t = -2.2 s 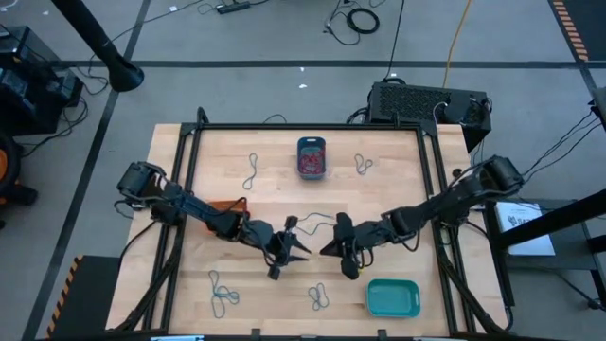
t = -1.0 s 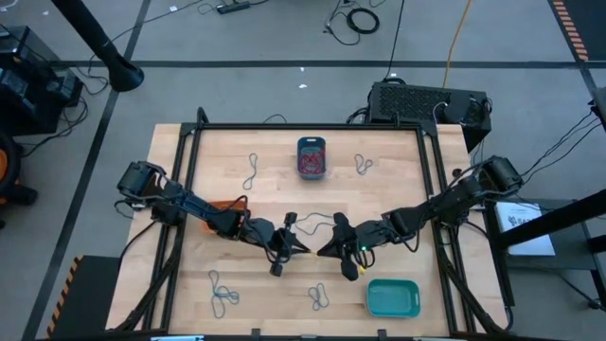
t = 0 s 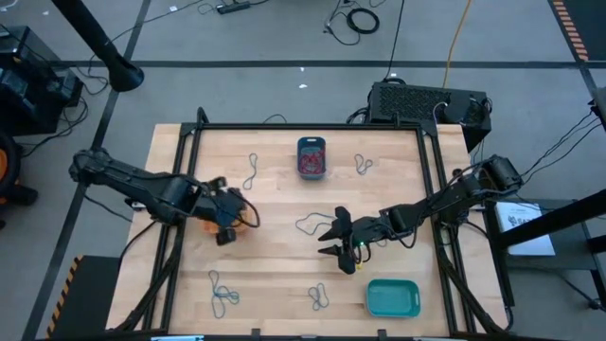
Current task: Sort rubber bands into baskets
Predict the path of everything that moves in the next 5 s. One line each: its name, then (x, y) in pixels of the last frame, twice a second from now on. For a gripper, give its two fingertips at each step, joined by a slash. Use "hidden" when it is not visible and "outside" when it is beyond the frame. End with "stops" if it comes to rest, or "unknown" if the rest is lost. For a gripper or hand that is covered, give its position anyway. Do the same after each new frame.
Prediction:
green rubber band: (316, 224) (316, 224) (316, 224) (316, 224) (316, 224) (316, 224) (319, 225) (325, 229) (330, 232) hidden hidden
robot's left gripper: (241, 213)/(241, 214) (213, 202)/(213, 202) (210, 196)/(210, 197) (214, 202)/(215, 203) (215, 202)/(217, 209) (254, 211)/(255, 218) (295, 227)/(294, 236) (283, 222)/(283, 230) stops
robot's right gripper: (319, 251)/(319, 240) (320, 251)/(319, 241) (320, 251)/(320, 241) (320, 251)/(320, 241) (320, 251)/(320, 241) (327, 248)/(327, 238) (334, 219)/(338, 210) (329, 222)/(332, 214) (334, 228)/(334, 227) (348, 257)/(348, 257) (381, 289)/(381, 289)

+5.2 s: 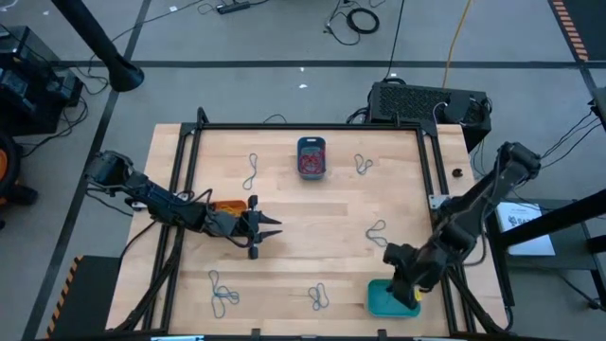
green rubber band: (377, 233) (377, 233) (377, 233) (377, 233) hidden hidden hidden (369, 236) (353, 241) hidden hidden
robot's right gripper: (387, 290)/(387, 290) (400, 294)/(400, 294) (402, 293)/(404, 289) (380, 302)/(383, 296) (365, 251)/(368, 244) (371, 238)/(376, 232) (373, 239)/(377, 233) (374, 245)/(375, 245) (361, 251)/(361, 251) (386, 285)/(386, 285) (398, 295)/(398, 295)

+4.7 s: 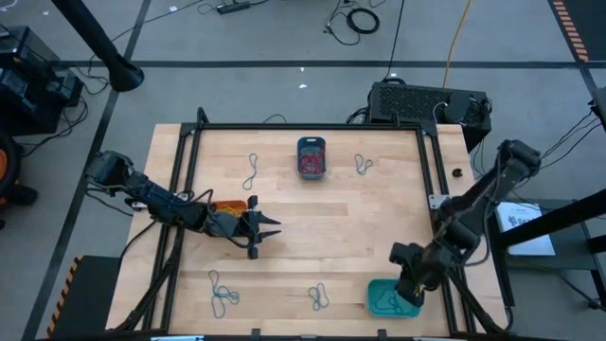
green rubber band: (363, 165) (363, 165) (363, 165) (363, 165) (363, 165) (363, 165) hidden hidden hidden hidden (369, 269)
robot's left gripper: (281, 224)/(281, 231) (281, 224)/(281, 231) (281, 224)/(281, 231) (281, 224)/(281, 231) (281, 224)/(281, 231) (281, 224)/(281, 231) (281, 224)/(281, 231) (280, 223)/(280, 231) (272, 203)/(274, 210) (254, 200)/(256, 207) (255, 205)/(258, 211)
robot's right gripper: (396, 288)/(396, 288) (396, 294)/(396, 294) (403, 284)/(403, 284) (401, 289)/(401, 289) (395, 290)/(397, 284) (375, 226)/(378, 222) (365, 168)/(371, 164) (358, 171)/(363, 167) (362, 172)/(364, 171) (370, 173)/(370, 173) (368, 235)/(368, 235)

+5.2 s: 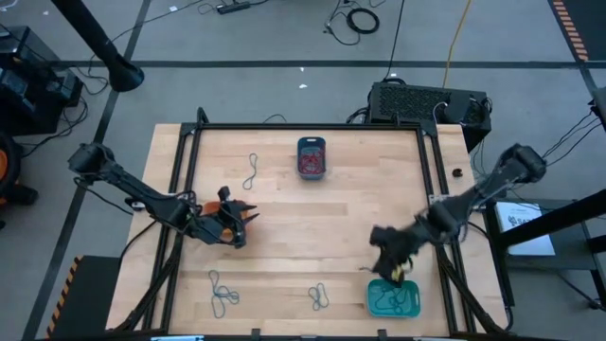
green rubber band: (369, 269) hidden hidden (384, 297) stops
robot's left gripper: (257, 207)/(259, 214) (258, 207)/(260, 214) (258, 207)/(260, 214) (258, 207)/(260, 214) (258, 207)/(260, 214) (252, 185)/(256, 190) (249, 171)/(253, 174) (255, 172)/(259, 176) (254, 173)/(258, 176) (257, 176)/(257, 176) (284, 195)/(284, 195)
robot's right gripper: (373, 269)/(373, 269) (387, 298)/(387, 298) (387, 291)/(388, 289) (390, 297)/(393, 292) (358, 259)/(360, 253) (318, 195)/(320, 189) (320, 192)/(322, 186) (324, 194)/(326, 188) (325, 194)/(327, 189) (326, 195)/(328, 190) (325, 203)/(326, 197)

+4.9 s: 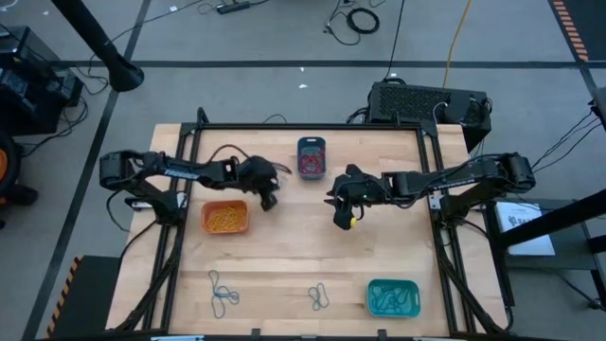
green rubber band: hidden (298, 220) (294, 231) (297, 228) (308, 224) hidden hidden hidden (395, 296) hidden hidden
robot's left gripper: (277, 187)/(277, 187) (298, 221)/(298, 222) (299, 230)/(299, 230) (299, 222)/(299, 223) (292, 224)/(291, 231) (280, 223)/(280, 230) (273, 219)/(274, 226) (269, 215)/(270, 223) (269, 211)/(270, 219) stops
robot's right gripper: (325, 201)/(327, 195) (313, 222)/(312, 215) (302, 228)/(302, 222) (303, 227)/(303, 226) (308, 227)/(308, 227) (339, 263)/(339, 263) (382, 319)/(382, 319) (401, 291)/(401, 291) (407, 275)/(407, 275) (392, 276)/(392, 276) (394, 290)/(394, 290)

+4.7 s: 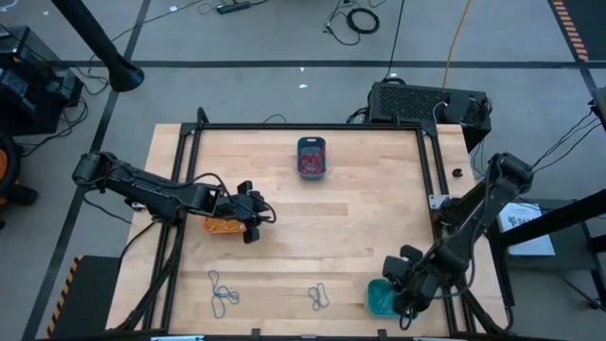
green rubber band: (220, 302) (220, 302) (220, 302) (220, 302) (220, 302) (220, 302) (220, 301) (240, 296) (271, 288) (272, 280) (273, 273)
robot's left gripper: (269, 210)/(270, 217) (269, 209)/(270, 217) (264, 219)/(264, 227) (239, 267)/(236, 275) (226, 286)/(224, 294) (219, 285)/(220, 292) (218, 285)/(218, 289) (239, 286)/(238, 286) (261, 291)/(260, 291) (272, 273)/(272, 273) (274, 268)/(274, 268)
robot's right gripper: (392, 287)/(392, 287) (394, 288)/(395, 287) (394, 299)/(396, 291) (357, 304)/(355, 295) (341, 297)/(339, 288) (339, 296)/(336, 288) (339, 296)/(336, 287) (327, 291)/(325, 283) (294, 277)/(293, 268) (280, 275)/(279, 266) (278, 270)/(277, 261)

